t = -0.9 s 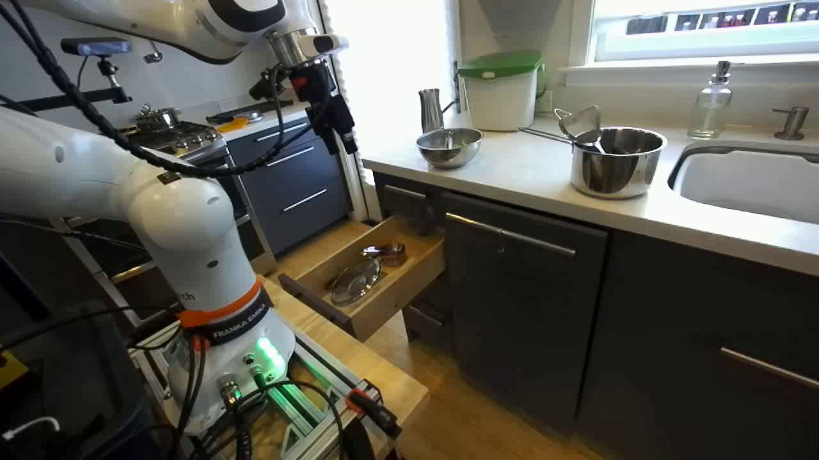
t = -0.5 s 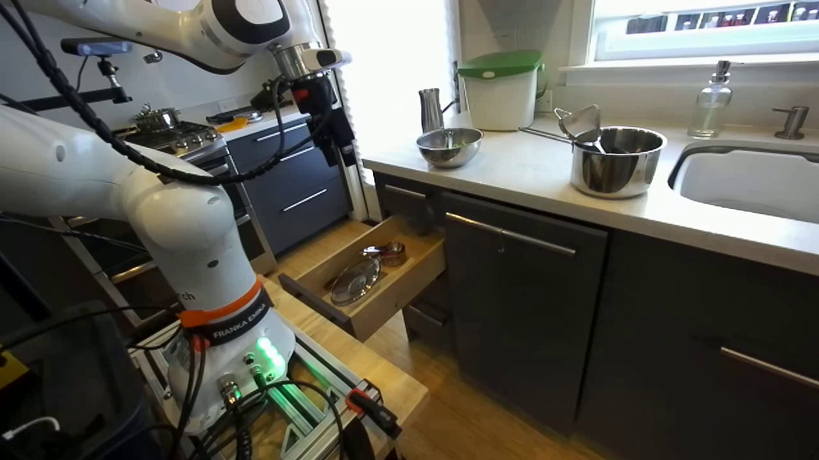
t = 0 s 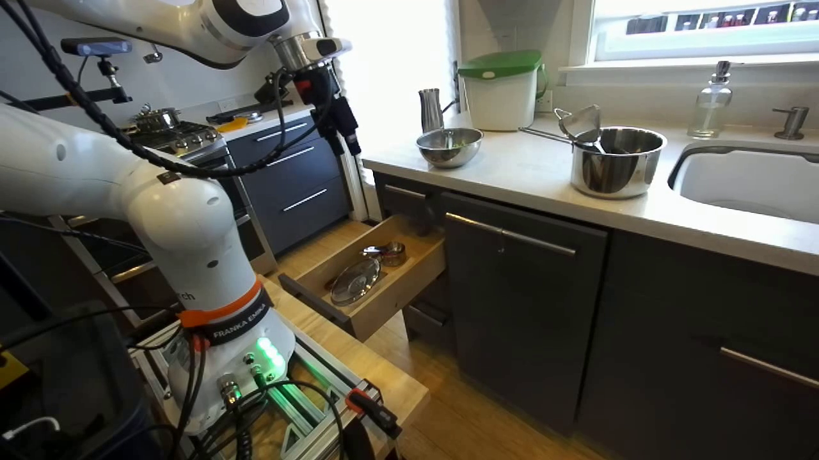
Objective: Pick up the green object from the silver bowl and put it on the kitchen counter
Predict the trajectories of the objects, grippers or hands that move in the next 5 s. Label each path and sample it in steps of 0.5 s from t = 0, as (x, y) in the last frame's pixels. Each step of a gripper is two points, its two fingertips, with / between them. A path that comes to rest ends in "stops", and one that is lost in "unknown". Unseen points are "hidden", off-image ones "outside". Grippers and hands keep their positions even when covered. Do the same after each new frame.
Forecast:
gripper: (359, 155)/(343, 156) (406, 130)/(390, 136) (413, 128)/(396, 134) (444, 92)/(418, 103) (445, 99)/(418, 110) (464, 96)/(436, 111) (488, 114)/(458, 130) (472, 110)/(442, 127) (475, 123)/(448, 138) (472, 137)/(454, 146) (470, 143)/(453, 151)

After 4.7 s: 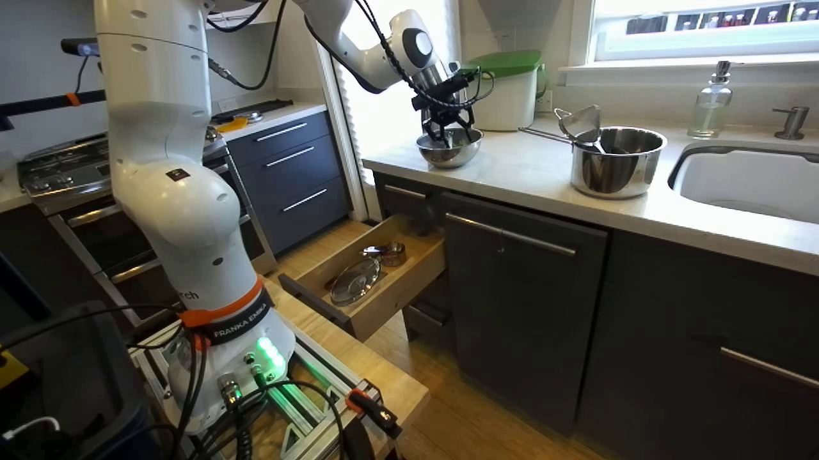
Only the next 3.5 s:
green plastic object: (454, 147) (457, 147) (470, 129) (489, 103) (518, 120) (520, 131) (518, 140) (516, 149)
gripper: (471, 140)/(451, 149) (467, 145)/(458, 150) (463, 124)/(453, 129) (490, 92)/(481, 98) (524, 112)/(515, 116) (523, 134)/(514, 136) (527, 131)/(506, 137) (509, 110)/(481, 124)

